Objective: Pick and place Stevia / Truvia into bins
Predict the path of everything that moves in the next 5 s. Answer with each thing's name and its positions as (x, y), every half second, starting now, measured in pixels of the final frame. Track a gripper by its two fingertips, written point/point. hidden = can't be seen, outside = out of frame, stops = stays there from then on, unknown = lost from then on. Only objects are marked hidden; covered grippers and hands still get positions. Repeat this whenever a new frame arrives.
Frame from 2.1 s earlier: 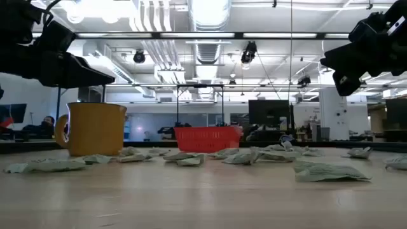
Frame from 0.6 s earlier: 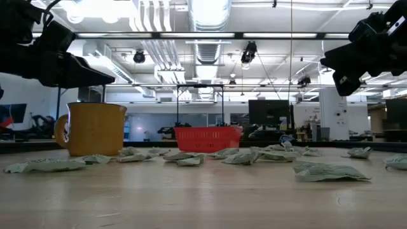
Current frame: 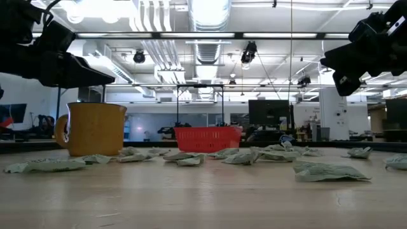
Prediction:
robot's left gripper: (114, 87)/(111, 90) (114, 87)/(111, 90) (114, 87)/(111, 90) (119, 56)/(117, 49) (111, 19)/(110, 11) outside outside outside (184, 57)/(177, 60) (184, 110)/(180, 113) (179, 144)/(175, 151)
robot's right gripper: (325, 58)/(322, 62) (325, 58)/(322, 62) (324, 49)/(320, 53) (323, 49)/(320, 53) (321, 35)/(318, 38) (338, 32)/(332, 35) outside outside outside (307, 8)/(301, 11) (308, 15)/(303, 18)

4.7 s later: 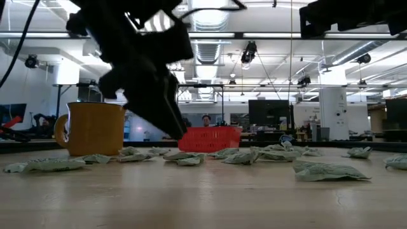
pale green sweetener packet: (182, 156) (182, 156) (186, 156) (202, 116) (208, 109) hidden hidden hidden hidden hidden hidden
pale green sweetener packet: (261, 149) (261, 149) (261, 149) (261, 149) (261, 149) (261, 149) (261, 149) (261, 149) (261, 149) (261, 148) (259, 128)
robot's left gripper: (181, 134)/(177, 139) (176, 148)/(173, 154) (173, 155)/(172, 157) (196, 118)/(196, 118) (205, 108)/(205, 108) (201, 109)/(205, 113) (190, 93)/(191, 96) (173, 48)/(170, 48) stops
robot's right gripper: (307, 11)/(301, 14) (309, 15)/(303, 18) (309, 15)/(303, 18) (309, 17)/(303, 19) (309, 18)/(303, 21) (311, 31)/(305, 33) (276, 98)/(275, 98) (263, 137)/(262, 135) (265, 146)/(266, 142) (270, 151)/(270, 150) (273, 140)/(273, 140)

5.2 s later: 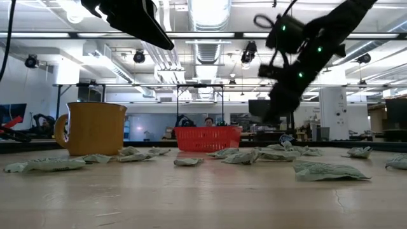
pale green sweetener packet: (258, 120) (221, 107) hidden hidden hidden hidden hidden hidden hidden hidden hidden
pale green sweetener packet: (159, 151) (159, 151) (159, 151) (159, 151) (159, 151) (159, 152) (159, 152) (173, 135) (203, 112) (205, 111) hidden
robot's left gripper: (172, 48)/(168, 48) (172, 48)/(169, 48) (164, 65)/(160, 67) (158, 101)/(157, 106) (164, 131)/(163, 138) (162, 147)/(160, 153) (160, 151)/(160, 152) (177, 136)/(177, 136) (210, 106)/(210, 106) (204, 111)/(204, 111) (203, 106)/(207, 109)
robot's right gripper: (262, 118)/(262, 118) (227, 113)/(227, 113) (232, 114)/(233, 112) (284, 101)/(278, 103) (303, 74)/(296, 77) (304, 73)/(298, 75) (304, 74)/(298, 76) (303, 74)/(299, 75) (303, 74)/(299, 75) (297, 88)/(294, 88) (290, 95)/(286, 95)

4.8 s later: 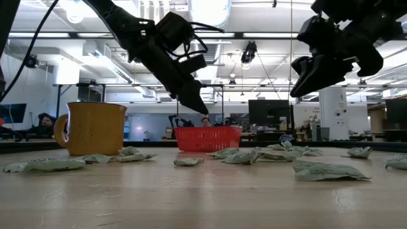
pale green sweetener packet: (263, 151) (263, 151) (263, 151) (263, 151) (261, 151) (241, 121) (222, 100) (218, 120) hidden hidden hidden
robot's left gripper: (202, 110)/(206, 112) (201, 95)/(203, 97) (193, 84)/(190, 84) (192, 84)/(189, 84) (192, 84)/(189, 84) (181, 93)/(179, 93) (177, 96)/(174, 96) (175, 98)/(172, 98) (154, 118)/(153, 121) (151, 122)/(147, 127) (145, 140)/(141, 144)
robot's right gripper: (295, 95)/(292, 95) (279, 117)/(273, 116) (261, 147)/(258, 144) (259, 151)/(255, 149) (259, 157)/(257, 156) (250, 128)/(250, 128) (220, 97)/(220, 97) (221, 112)/(222, 111) (249, 108)/(246, 108) (266, 94)/(260, 95) (269, 98)/(263, 99)

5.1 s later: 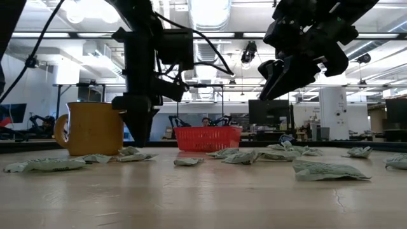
pale green sweetener packet: (129, 151) (126, 151) (126, 151) (128, 150) (130, 149) (183, 119) (206, 108) hidden hidden hidden hidden
robot's left gripper: (144, 140)/(140, 145) (136, 142)/(132, 146) (132, 146)/(127, 150) (131, 150)/(129, 151) (137, 153)/(137, 153) (193, 120)/(193, 120) (209, 106)/(209, 106) (204, 108)/(205, 112) (195, 106)/(196, 109) (194, 88)/(192, 90) (188, 57)/(184, 56)
robot's right gripper: (269, 98)/(263, 99) (268, 98)/(264, 99) (268, 98)/(264, 99) (268, 98)/(264, 99) (268, 99)/(264, 99) (269, 100)/(265, 100) (270, 101)/(267, 101) (292, 120)/(289, 120) (298, 130)/(296, 129) (302, 144)/(300, 143) (303, 152)/(302, 151)

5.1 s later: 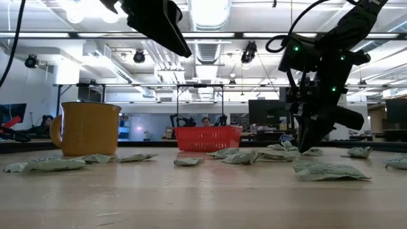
pale green sweetener packet: (299, 150) (270, 127) (228, 90) (222, 102) hidden hidden hidden hidden hidden hidden hidden
pale green sweetener packet: (137, 157) (137, 157) (137, 157) (137, 157) (137, 157) (137, 157) (142, 157) (174, 132) (200, 106) hidden hidden
robot's left gripper: (187, 56)/(183, 55) (160, 85)/(155, 85) (129, 117)/(123, 120) (134, 126)/(129, 128) (132, 136)/(127, 139) (138, 141)/(134, 144) (142, 160)/(139, 164) (170, 136)/(170, 136) (205, 100)/(206, 101) (201, 108)/(203, 110) (208, 108)/(207, 106)
robot's right gripper: (302, 151)/(302, 151) (264, 125)/(264, 125) (231, 85)/(231, 85) (217, 108)/(217, 108) (223, 109)/(223, 108) (263, 88)/(261, 88) (297, 77)/(293, 78) (303, 74)/(300, 75) (304, 77)/(301, 78) (305, 79)/(301, 80) (306, 83)/(303, 84)

